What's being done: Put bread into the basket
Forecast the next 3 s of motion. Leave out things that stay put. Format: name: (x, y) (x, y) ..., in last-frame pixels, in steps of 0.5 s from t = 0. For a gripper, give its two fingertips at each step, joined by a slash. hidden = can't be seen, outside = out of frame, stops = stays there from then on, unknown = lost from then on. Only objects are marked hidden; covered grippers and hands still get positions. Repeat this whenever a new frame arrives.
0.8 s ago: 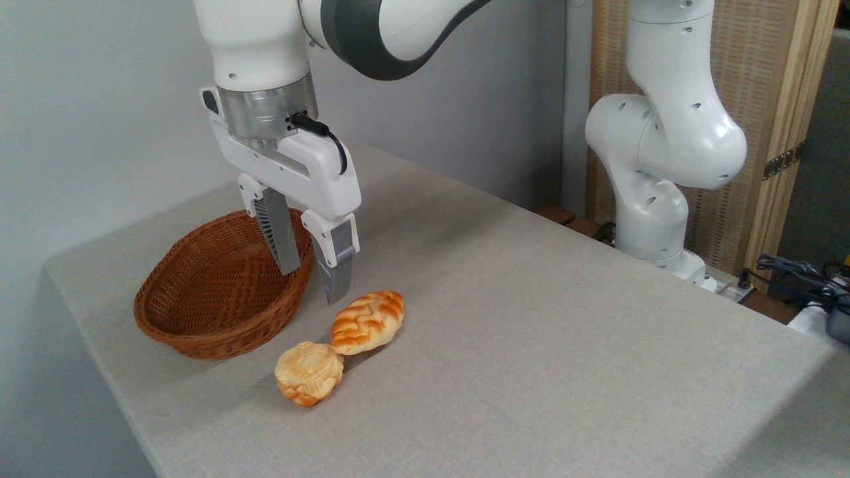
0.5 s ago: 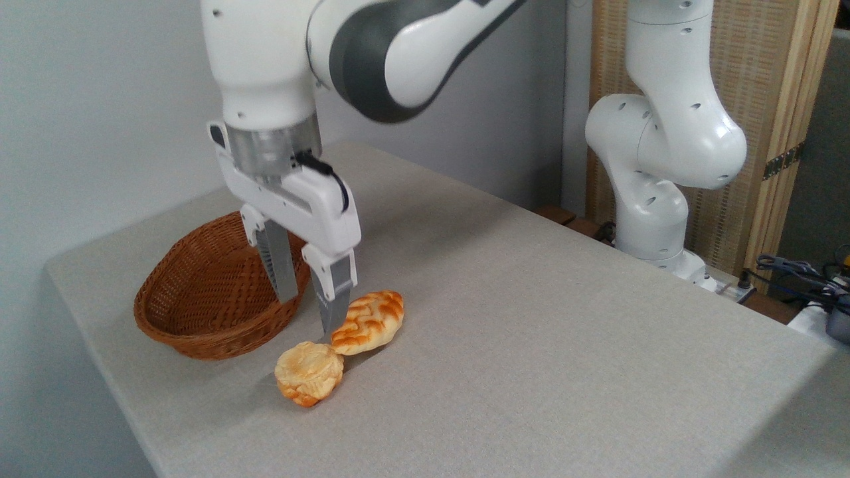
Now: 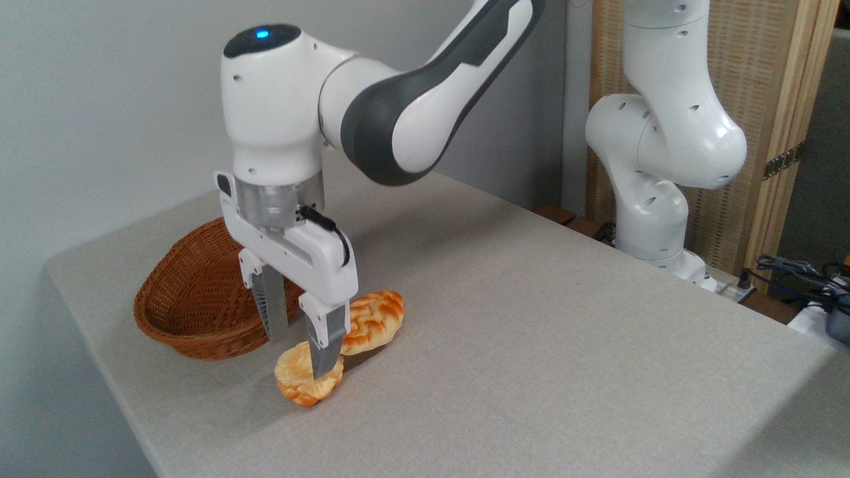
round bread roll: (309, 373) (297, 369) (284, 365) (271, 361) (255, 338) (239, 315) (223, 292)
robot gripper: (276, 341)/(320, 378) (266, 343)/(304, 377) (256, 346)/(288, 376) (246, 348)/(272, 374) (219, 319)/(252, 347) (192, 289)/(232, 320) (165, 260)/(212, 293)

